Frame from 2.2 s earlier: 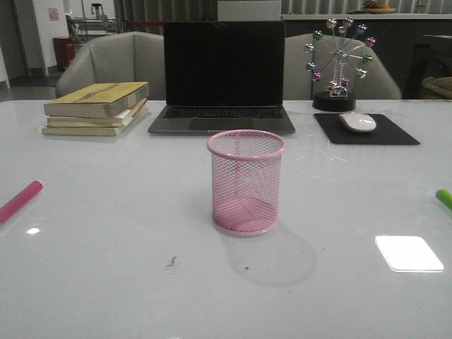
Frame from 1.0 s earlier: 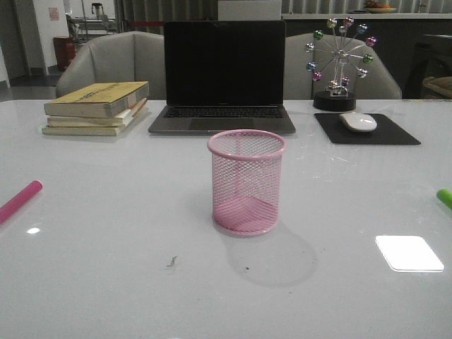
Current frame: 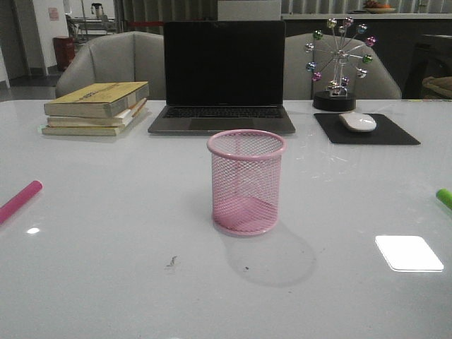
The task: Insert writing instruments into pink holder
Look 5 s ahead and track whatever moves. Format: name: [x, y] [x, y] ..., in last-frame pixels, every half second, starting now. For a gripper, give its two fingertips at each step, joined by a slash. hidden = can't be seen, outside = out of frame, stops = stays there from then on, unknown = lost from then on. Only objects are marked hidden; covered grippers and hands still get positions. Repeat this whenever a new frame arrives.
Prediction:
green marker pen: [447, 200] [447, 200] [447, 200] [447, 200] hidden [448, 158] [376, 144] [264, 121] [242, 167] stops
robot's right gripper: outside outside outside [436, 196]/outside [436, 201]/outside [446, 195]/outside [343, 38]/[365, 39] [232, 54]/[253, 53] [236, 62]/[270, 60] [374, 65]/[412, 58] [438, 85]/outside

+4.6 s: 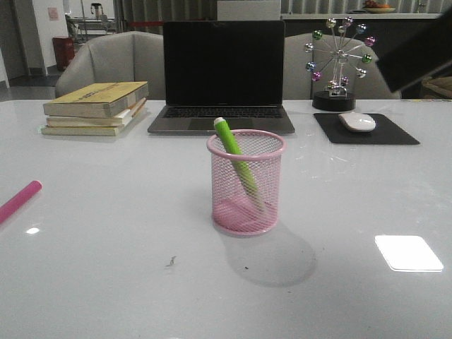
pink marker pen: [16, 204] [16, 204] [16, 204] [16, 204] [13, 206] [22, 143] [129, 79] [231, 85] [256, 141] [257, 167] [257, 167]
robot's left gripper: outside outside outside/[24, 175] [15, 193]/[46, 198] [22, 198]/[36, 200] [26, 134]/[41, 135] [149, 5]/[165, 4] [251, 44]/[268, 44] [253, 48]/[283, 50] outside outside
robot's right gripper: [402, 80]/[439, 71] [438, 86]/outside [438, 86]/outside [439, 89]/outside stops

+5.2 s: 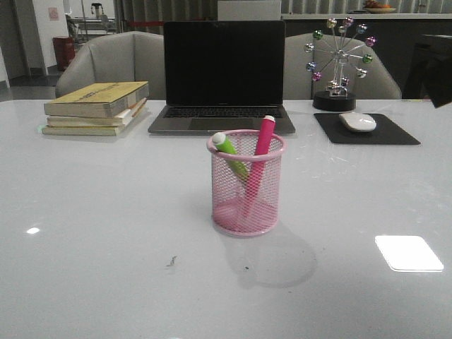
robot's right gripper: [440, 89]/outside [442, 91]/outside outside outside outside outside outside outside outside outside outside

